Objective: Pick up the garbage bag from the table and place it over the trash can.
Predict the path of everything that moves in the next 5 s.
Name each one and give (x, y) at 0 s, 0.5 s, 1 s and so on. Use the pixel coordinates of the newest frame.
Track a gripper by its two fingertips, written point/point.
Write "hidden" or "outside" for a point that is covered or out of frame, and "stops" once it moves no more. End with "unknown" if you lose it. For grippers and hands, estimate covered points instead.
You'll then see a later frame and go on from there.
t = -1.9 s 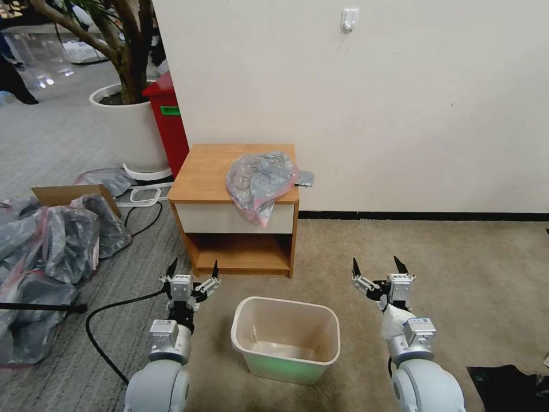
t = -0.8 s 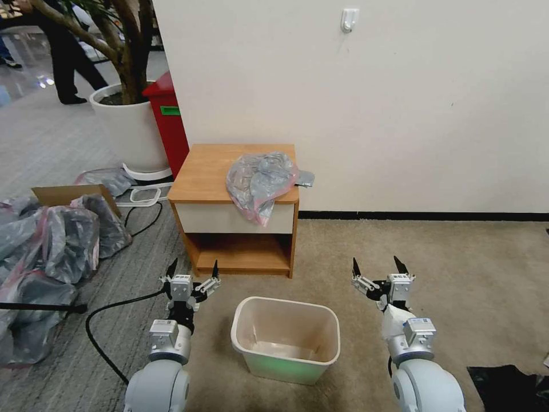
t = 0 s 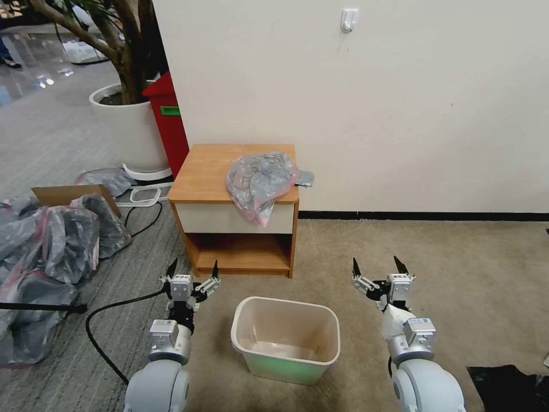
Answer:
robot's left gripper: (178, 259)/(217, 260) (178, 259)/(217, 260) (159, 262)/(202, 261) (125, 272)/(176, 266) (127, 280)/(178, 276) (131, 278)/(181, 276) (130, 278)/(180, 276) (126, 278)/(177, 275) (123, 282)/(174, 278) stops
robot's right gripper: (394, 258)/(355, 260) (394, 258)/(355, 260) (411, 245)/(366, 242) (421, 245)/(373, 241) (424, 246)/(375, 242) (425, 248)/(376, 244) (426, 248)/(376, 244) (389, 242)/(354, 233) (327, 210)/(318, 186) (303, 192)/(299, 167) (306, 185)/(302, 164)

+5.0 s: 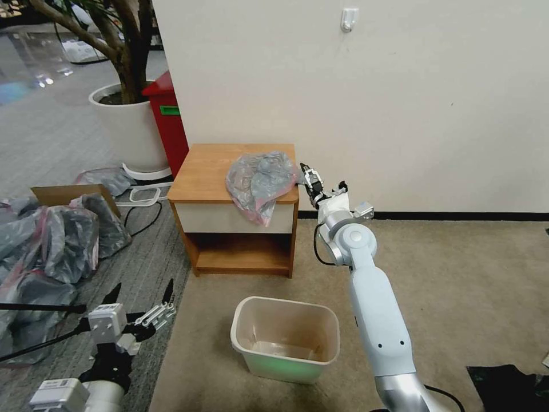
grey garbage bag with pink edge: (262, 184) (257, 202) (253, 220) (249, 238) (257, 298) (261, 328) (260, 338) stops
robot's left gripper: (122, 284)/(173, 279) (123, 284)/(174, 279) (125, 283)/(175, 279) (129, 280)/(179, 277) (131, 276)/(180, 273) (134, 275)/(183, 272) (138, 275)/(186, 272) (140, 273)/(188, 270) (144, 274)/(191, 272) (174, 288)/(220, 292) (203, 304)/(232, 310)
robot's right gripper: (306, 185)/(302, 164) (304, 177)/(302, 171) (301, 176)/(301, 176) (290, 221)/(290, 220) (300, 269)/(300, 269) (305, 303)/(305, 303) (310, 319)/(310, 319) (322, 325)/(311, 308) (345, 318)/(324, 285) (357, 275)/(332, 255) (366, 258)/(336, 243)

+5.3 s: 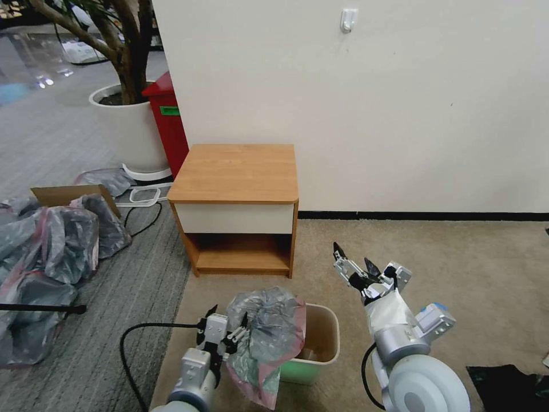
grey garbage bag with pink edge: (264, 340) (265, 337) (266, 333) (265, 331) (260, 317) (260, 307) (260, 309) (259, 310) (263, 310) (270, 305) (276, 298)
cream and green trash can: (285, 339) (285, 339) (286, 338) (286, 335) (284, 316) (285, 304) (286, 304) (284, 304) (282, 304) (281, 304) (278, 300)
robot's left gripper: (218, 306)/(248, 313) (230, 313)/(251, 317) (233, 316)/(251, 319) (240, 316)/(245, 317) (233, 293)/(236, 293) (237, 281)/(239, 281) (236, 283)/(238, 283) (235, 285)/(238, 285) (232, 289)/(235, 289) (230, 290)/(233, 290) (229, 285)/(232, 285)
robot's right gripper: (365, 260)/(335, 245) (362, 265)/(333, 250) (359, 268)/(330, 252) (356, 268)/(326, 253) (323, 303)/(288, 304) (307, 302)/(275, 298) (291, 297)/(274, 294) (282, 292)/(281, 292) (292, 280)/(292, 280) (319, 246)/(319, 246) (336, 253)/(336, 253)

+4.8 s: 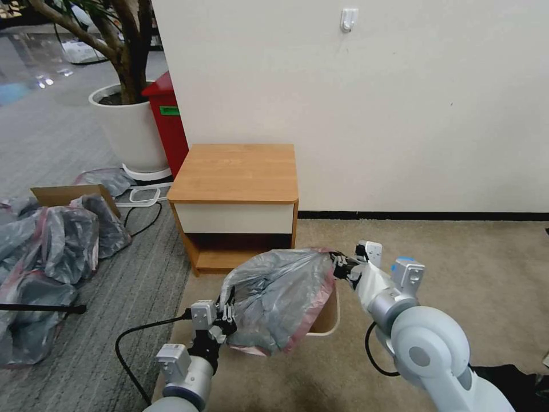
grey garbage bag with pink edge: (276, 299) (274, 298) (272, 293) (255, 275) (247, 267) (249, 265) (247, 268) (248, 269) (251, 270) (250, 265) (249, 260)
cream and green trash can: (280, 302) (274, 298) (272, 292) (256, 279) (249, 273) (252, 274) (252, 277) (252, 280) (252, 282) (249, 276) (246, 270)
robot's left gripper: (231, 287)/(234, 287) (226, 284)/(229, 284) (226, 284)/(228, 283) (210, 275)/(212, 274) (202, 269)/(205, 268) (205, 269)/(207, 268) (208, 276)/(210, 275) (206, 279)/(208, 278) (208, 279)/(210, 278) (203, 273)/(205, 272) (200, 270)/(202, 269)
robot's right gripper: (331, 250)/(331, 250) (336, 258)/(335, 258) (337, 267)/(316, 264) (319, 294)/(288, 284) (282, 304)/(260, 291) (270, 301)/(252, 291) (259, 295)/(252, 292) (262, 292)/(262, 292) (276, 282)/(276, 282) (282, 289)/(282, 289) (299, 286)/(298, 286)

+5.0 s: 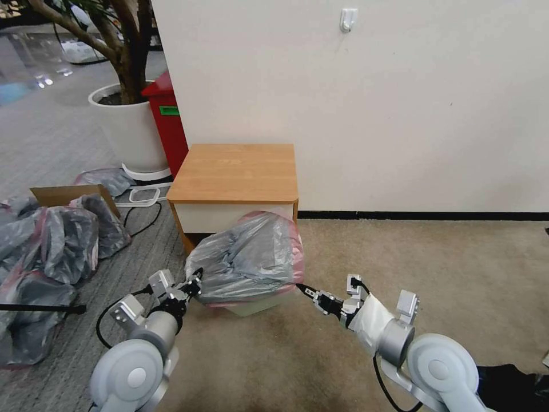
grey garbage bag with pink edge: (249, 260) (250, 264) (253, 267) (258, 267) (263, 267) (268, 269) (274, 270) (273, 273) (273, 270) (266, 268) (257, 282)
cream and green trash can: (246, 270) (247, 274) (250, 276) (255, 276) (261, 276) (265, 277) (270, 279) (271, 277) (270, 270) (264, 269) (256, 284)
robot's left gripper: (200, 270)/(202, 269) (199, 270)/(201, 269) (206, 274)/(208, 273) (212, 274)/(214, 272) (214, 274)/(216, 272) (220, 275)/(222, 274) (224, 277)/(226, 276) (223, 271)/(225, 270) (224, 264)/(226, 263) (212, 266)/(214, 265) (213, 272)/(215, 271)
robot's right gripper: (299, 286)/(298, 286) (319, 268)/(314, 267) (326, 237)/(307, 232) (325, 241)/(301, 233) (318, 233)/(305, 228) (312, 227)/(312, 227) (320, 226)/(320, 226) (322, 248)/(322, 248) (324, 253)/(324, 253) (333, 254)/(326, 251) (336, 211)/(312, 215)

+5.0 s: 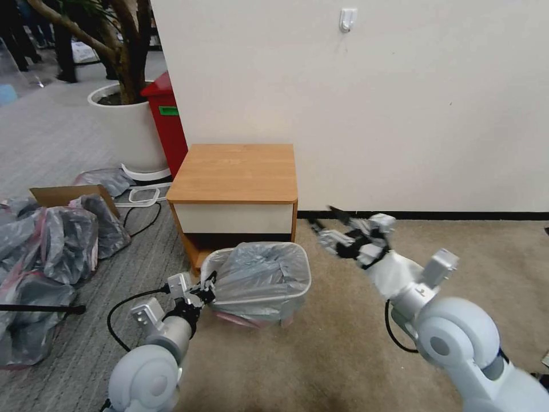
grey garbage bag with pink edge: (257, 282) (259, 291) (262, 294) (266, 291) (269, 288) (273, 286) (277, 286) (279, 286) (282, 287) (278, 286) (271, 286)
cream and green trash can: (256, 284) (260, 293) (264, 295) (267, 294) (271, 292) (275, 291) (280, 292) (282, 292) (284, 293) (280, 290) (272, 289)
robot's left gripper: (213, 272)/(215, 271) (218, 272)/(221, 271) (221, 271)/(223, 271) (223, 268)/(226, 268) (226, 265)/(229, 265) (234, 265)/(236, 265) (239, 263)/(241, 264) (240, 260)/(243, 260) (242, 259)/(245, 260) (238, 259)/(240, 260) (226, 266)/(229, 266)
robot's right gripper: (336, 211)/(312, 215) (239, 253)/(234, 261) (248, 271)/(248, 271) (255, 278)/(255, 278) (256, 281)/(256, 281) (259, 277)/(259, 277) (260, 275)/(260, 276) (261, 279)/(261, 279) (259, 279)/(259, 279) (256, 279)/(256, 279) (256, 286)/(256, 286)

